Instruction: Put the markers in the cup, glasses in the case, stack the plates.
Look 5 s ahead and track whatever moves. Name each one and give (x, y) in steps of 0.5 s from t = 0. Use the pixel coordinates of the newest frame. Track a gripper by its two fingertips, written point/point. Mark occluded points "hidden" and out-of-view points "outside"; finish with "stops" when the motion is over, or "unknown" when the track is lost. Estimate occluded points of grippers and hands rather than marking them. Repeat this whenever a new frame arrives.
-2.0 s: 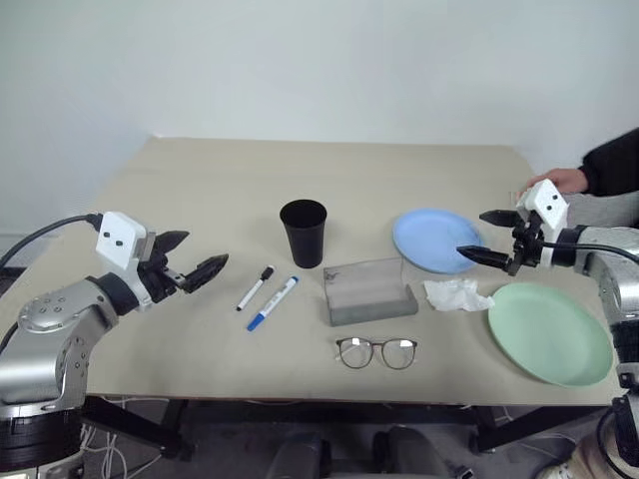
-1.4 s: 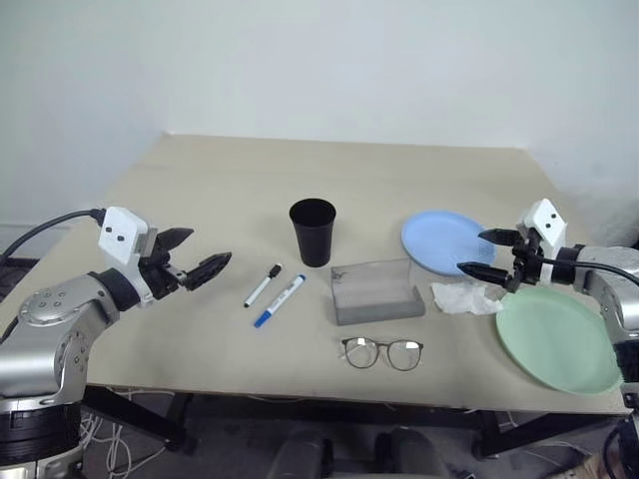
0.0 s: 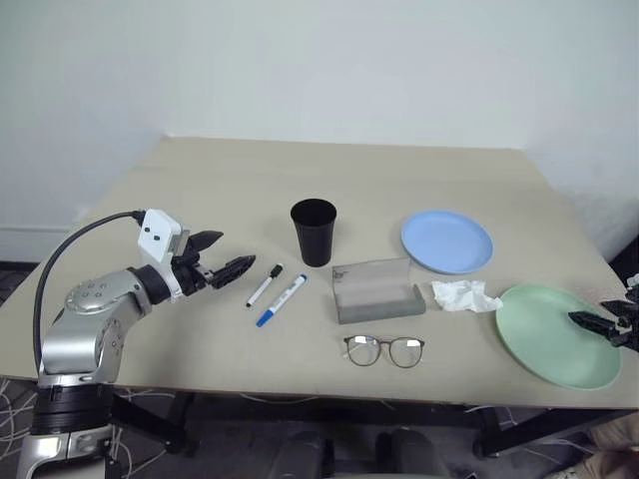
green plate: (558, 337) (558, 337) (558, 337) (557, 332) (555, 328) (557, 325) (572, 280) (495, 255) (454, 231) (441, 218) (441, 222)
crumpled white tissue: (464, 296) (464, 296) (464, 296) (463, 294) (462, 292) (462, 292) (462, 292) (460, 292) (462, 292) (460, 291) (453, 289)
right gripper: (600, 302)/(568, 313) (585, 305)/(580, 306) (584, 303)/(578, 305) (599, 301)/(575, 307) (592, 306)/(587, 307) (596, 304)/(592, 306) (626, 271)/(623, 273) (540, 243)/(535, 245) (500, 216)/(496, 218) (486, 204)/(483, 207) (483, 208)/(479, 211)

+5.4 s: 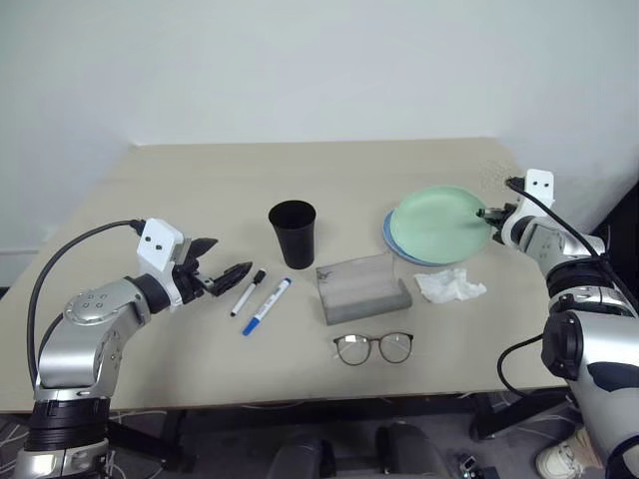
green plate: (441, 225) (434, 222) (432, 228) (430, 231) (430, 231) (432, 232) (436, 232) (437, 233) (436, 233) (434, 232) (430, 232)
crumpled white tissue: (448, 286) (450, 286) (451, 286) (450, 286) (449, 286) (451, 287) (450, 287) (442, 254) (433, 213) (430, 199) (433, 231)
left gripper: (218, 241)/(253, 262) (218, 239)/(253, 262) (218, 239)/(253, 262) (216, 241)/(251, 263) (216, 242)/(251, 263) (216, 242)/(251, 263) (216, 242)/(251, 263) (216, 240)/(251, 262) (216, 238)/(251, 261) (218, 236)/(253, 260) (247, 235)/(278, 262)
right gripper: (480, 211)/(476, 214) (473, 207)/(469, 210) (473, 202)/(466, 206) (474, 222)/(462, 233) (466, 255)/(448, 277) (461, 270)/(442, 294) (457, 280)/(449, 293) (448, 252)/(443, 261) (438, 215)/(433, 221) (439, 190)/(428, 198) (460, 179)/(431, 200)

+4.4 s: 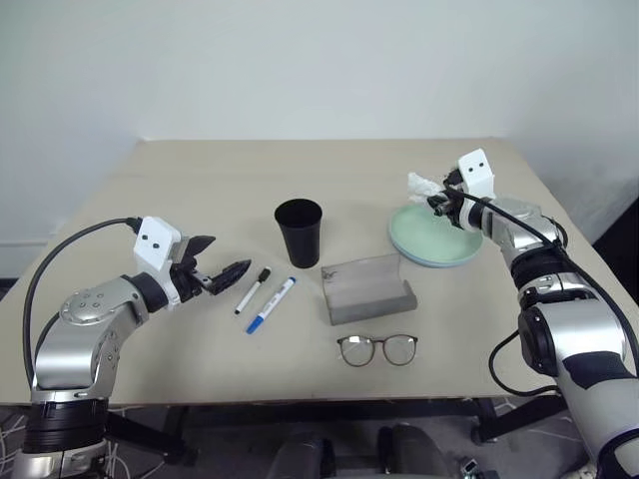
crumpled white tissue: (429, 191) (432, 232) stops
left gripper: (216, 237)/(251, 260) (228, 233)/(262, 257) (323, 244)/(345, 280) (370, 289)/(379, 328) (378, 311)/(383, 350) (382, 322)/(383, 346) (386, 326)/(387, 344) (386, 333)/(386, 340) (385, 327)/(386, 344) (386, 324)/(387, 345) (387, 316)/(388, 333)
right gripper: (432, 195)/(427, 200) (463, 174)/(431, 193) (447, 202)/(429, 232) (439, 218)/(427, 250) (442, 225)/(429, 257) stops

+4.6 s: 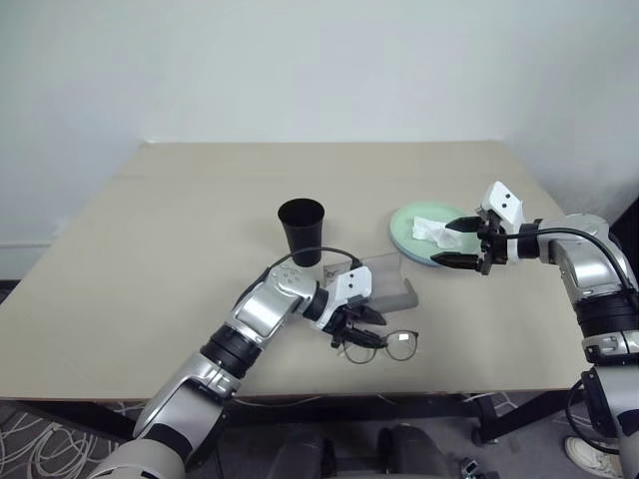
eyeglasses: (379, 346) (379, 346) (379, 346) (379, 346) (379, 346) (379, 346) (386, 344) (388, 319) (378, 287) (373, 286) (374, 307)
gray glasses case: (368, 288) (368, 288) (368, 288) (368, 288) (368, 288) (368, 288) (368, 288) (369, 288) (371, 288) (373, 288) (375, 302)
left gripper: (386, 323)/(387, 345) (387, 314)/(388, 330) (388, 304)/(388, 314) (387, 298)/(387, 303) (388, 315)/(387, 330) (388, 332)/(386, 356) (390, 341)/(389, 347) (392, 315)/(391, 321) (382, 283)/(382, 288) (377, 283)/(377, 287) (378, 305)/(377, 309)

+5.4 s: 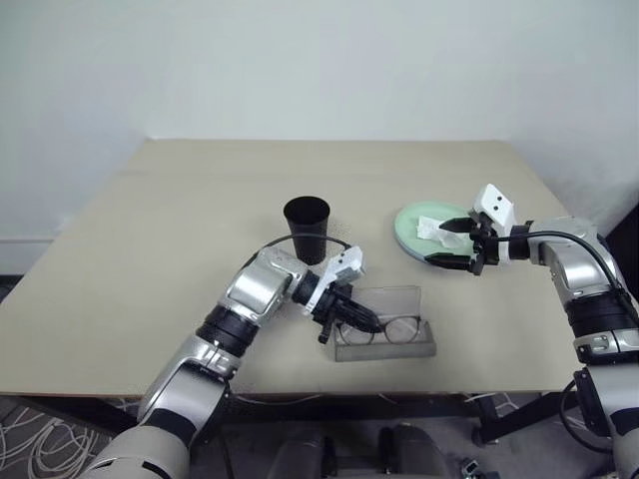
gray glasses case: (382, 324) (381, 326) (379, 326) (379, 326) (381, 326) (381, 326) (383, 327) (386, 333) (387, 340) stops
left gripper: (382, 326)/(381, 331) (382, 322)/(381, 327) (383, 319)/(384, 330) (384, 277)/(390, 299) (375, 258)/(377, 270) (367, 287)/(366, 290) (365, 288)/(364, 292) (370, 302)/(369, 306) (374, 323)/(373, 327) (372, 321)/(371, 325) (341, 297)/(340, 301)
right gripper: (439, 226)/(424, 257) (439, 226)/(424, 258) (438, 227)/(423, 259) (443, 234)/(430, 268) (447, 243)/(441, 279) (446, 243)/(441, 282) (445, 244)/(440, 283) (445, 244)/(439, 283) (444, 244)/(438, 283) stops

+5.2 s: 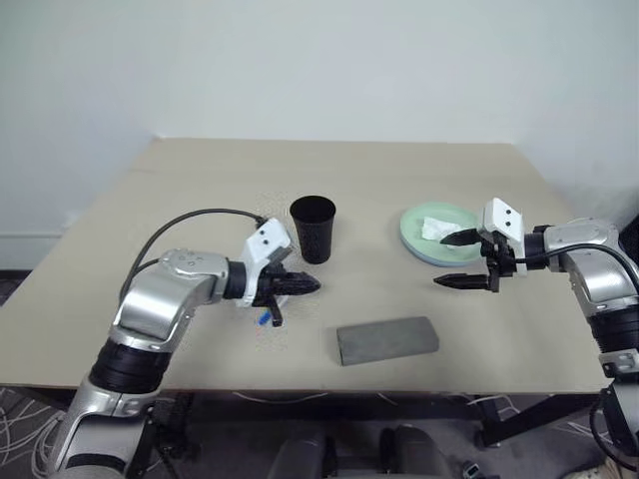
blue and white marker: (284, 298) (283, 299) (283, 299) (283, 299) (283, 299) (285, 300) (338, 248) (335, 175) (327, 176) (327, 183) (324, 184)
left gripper: (321, 283)/(319, 287) (270, 255)/(291, 280) (272, 263)/(293, 285) (291, 271)/(310, 292) (294, 278)/(313, 297) (301, 287)/(306, 294) (352, 236)/(355, 242) (342, 155)/(348, 159) (332, 154)/(339, 158) (332, 161)/(338, 165) (329, 161)/(335, 165)
right gripper: (440, 242)/(433, 279) (433, 246)/(428, 284) (431, 246)/(426, 284) (430, 245)/(424, 283) (430, 244)/(424, 282) (430, 244)/(424, 282) (430, 244)/(424, 282) (430, 243)/(423, 281) (428, 242)/(421, 280) (427, 242)/(420, 280) (426, 221)/(418, 258)

